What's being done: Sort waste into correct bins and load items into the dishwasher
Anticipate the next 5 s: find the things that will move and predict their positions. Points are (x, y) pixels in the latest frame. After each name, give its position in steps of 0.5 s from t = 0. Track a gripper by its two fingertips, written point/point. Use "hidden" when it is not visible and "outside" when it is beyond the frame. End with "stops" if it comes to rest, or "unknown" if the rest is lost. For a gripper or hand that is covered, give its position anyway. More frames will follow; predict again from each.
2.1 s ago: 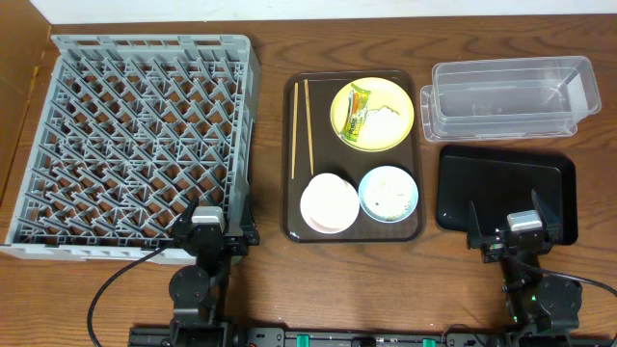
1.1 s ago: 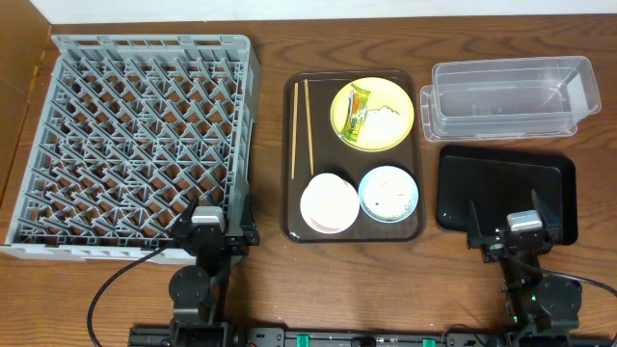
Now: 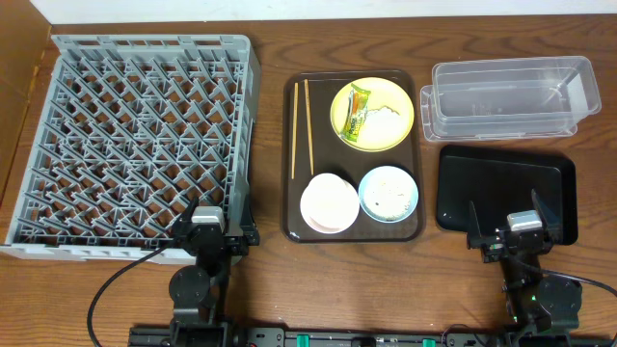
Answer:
left gripper: (193, 200)/(248, 197) (193, 200)/(248, 197) (198, 196)/(252, 196) (211, 182)/(256, 188) (231, 175)/(262, 178) (251, 181)/(275, 179) (259, 188)/(278, 187) stops
right gripper: (471, 201)/(534, 190) (471, 201)/(534, 189) (466, 202)/(527, 188) (458, 193)/(504, 176) (441, 175)/(463, 161) (407, 174)/(416, 163) (372, 203)/(369, 180) (378, 182)/(372, 157) (358, 133)/(354, 108) (377, 129)/(374, 113) (421, 113)/(419, 103)

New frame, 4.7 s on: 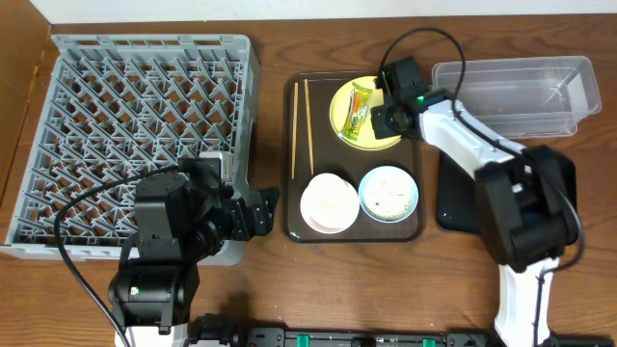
green and orange snack wrapper: (356, 112) (356, 112) (356, 112) (393, 83) (430, 54) (457, 85) (472, 110) stops
right gripper: (380, 126)/(378, 116) (442, 106)/(440, 96) (415, 100)/(413, 79) (423, 91)/(422, 74) (432, 81)/(432, 69) (454, 91)/(447, 76) (467, 106)/(464, 85) (413, 196)/(410, 173) (493, 196)/(491, 186) (515, 190)/(514, 180) (538, 184)/(537, 174)

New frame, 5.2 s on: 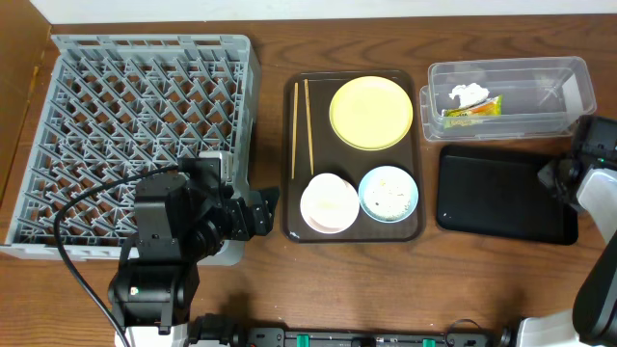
black tray: (507, 194) (525, 195) (525, 195) (525, 195) (525, 184) (525, 173) (520, 173) stops
right gripper: (547, 181)/(546, 172) (557, 172)/(557, 163) (479, 177)/(480, 159) (445, 194)/(446, 171) (445, 195)/(445, 171) (445, 196)/(444, 172) (429, 201)/(427, 177) (410, 206)/(406, 182) (399, 208)/(394, 185) (381, 219)/(373, 196) (370, 225)/(361, 202)

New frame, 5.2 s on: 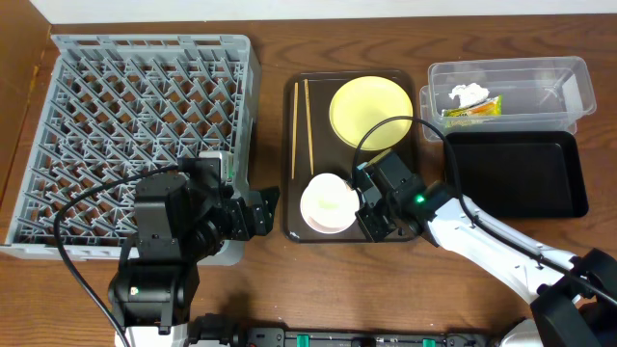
light blue bowl: hidden hidden hidden (391, 194) (391, 195) hidden (457, 156) (485, 160) (486, 157) (488, 157) (493, 158)
rice scraps: hidden hidden hidden hidden hidden hidden (464, 166) (505, 190) (501, 188) (499, 186) (497, 184)
white cup: (327, 200) (327, 200) (325, 198) (320, 193) (315, 191) stops
pale pink bowl: (330, 204) (330, 204) (327, 203) (321, 200) stops
right gripper: (367, 226)/(359, 202) (365, 226)/(357, 202) (362, 227)/(353, 204) (358, 222)/(347, 200) (361, 212)/(350, 195) (376, 199)/(371, 190) (436, 152)/(442, 157) (476, 150)/(481, 159) (481, 148)/(485, 158) (485, 147)/(488, 157) (488, 147)/(492, 157)

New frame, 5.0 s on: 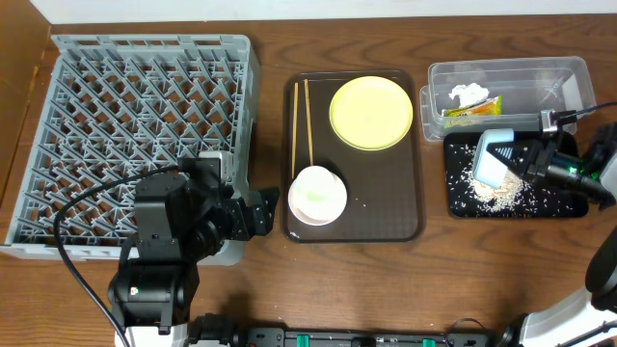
light blue bowl: (493, 158) (486, 157) (471, 171) (423, 171) (395, 191) stops
white cup: (315, 191) (315, 191) (315, 191) (315, 191) (315, 191) (315, 191) (315, 191) (315, 191) (319, 191) (324, 190) (329, 190)
right gripper: (488, 147)/(492, 157) (479, 147)/(484, 156) (456, 164)/(461, 173) (402, 182)/(404, 183) (379, 194)/(370, 182) (391, 147)/(381, 123) (367, 138)/(357, 117) (365, 152)/(356, 131) (360, 165)/(350, 146) (352, 179)/(342, 162) (344, 192)/(335, 177)

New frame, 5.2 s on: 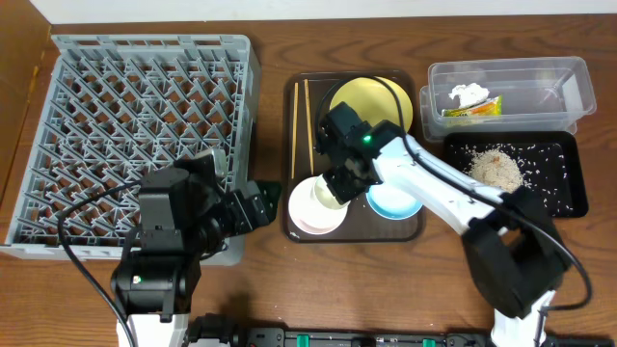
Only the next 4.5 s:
white cup: (332, 190) (326, 184) (320, 178) (314, 173) (313, 167) (281, 141) (226, 125) (206, 140) hidden (113, 219)
pale pink bowl: (318, 205) (323, 203) (327, 200) (332, 198) stops
left gripper: (266, 183)/(281, 184) (281, 182)/(289, 184) (296, 182)/(298, 183) (310, 181)/(307, 183) (308, 178)/(304, 179) (276, 151)/(277, 156) (223, 130)/(228, 138) (204, 139)/(212, 150) (135, 193)/(145, 210) (104, 209)/(123, 223)
right gripper: (340, 198)/(332, 183) (339, 185)/(334, 178) (338, 173)/(337, 173) (336, 160)/(339, 168) (342, 140)/(343, 166) (347, 130)/(335, 157) (348, 166)/(342, 173) (346, 172)/(340, 178) stops

